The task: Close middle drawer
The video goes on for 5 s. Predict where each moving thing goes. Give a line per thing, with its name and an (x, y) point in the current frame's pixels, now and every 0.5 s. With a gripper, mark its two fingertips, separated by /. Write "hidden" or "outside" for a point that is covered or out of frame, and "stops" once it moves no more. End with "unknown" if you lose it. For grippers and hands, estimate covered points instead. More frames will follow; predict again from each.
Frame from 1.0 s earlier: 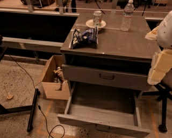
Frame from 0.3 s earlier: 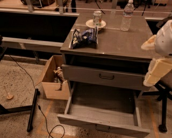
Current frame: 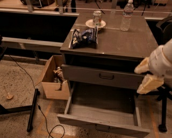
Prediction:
gray drawer with black handle: (103, 108) (103, 108) (103, 108) (103, 108) (103, 108) (103, 108) (103, 108) (103, 107) (103, 105) (104, 103) (104, 100)
gripper: (135, 71)/(138, 92) (129, 102)/(131, 107) (128, 113)/(129, 115) (126, 119)/(127, 122) (125, 132)/(126, 135) (124, 137)/(125, 137) (121, 137)/(122, 137) (121, 137)/(122, 137) (121, 132)/(122, 134) (120, 128)/(120, 130) (120, 123)/(120, 125)

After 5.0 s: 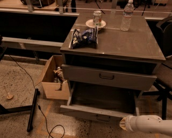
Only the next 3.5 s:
gray drawer with black handle: (104, 100) (104, 97) (104, 94) (104, 90) (105, 87) (105, 85) stops
gripper: (120, 123)/(120, 125) (122, 118)/(122, 120) (122, 112)/(122, 114) (121, 108)/(121, 110) (119, 103)/(119, 105) (119, 100)/(119, 103) (121, 103)/(121, 105) (122, 105)/(123, 108)

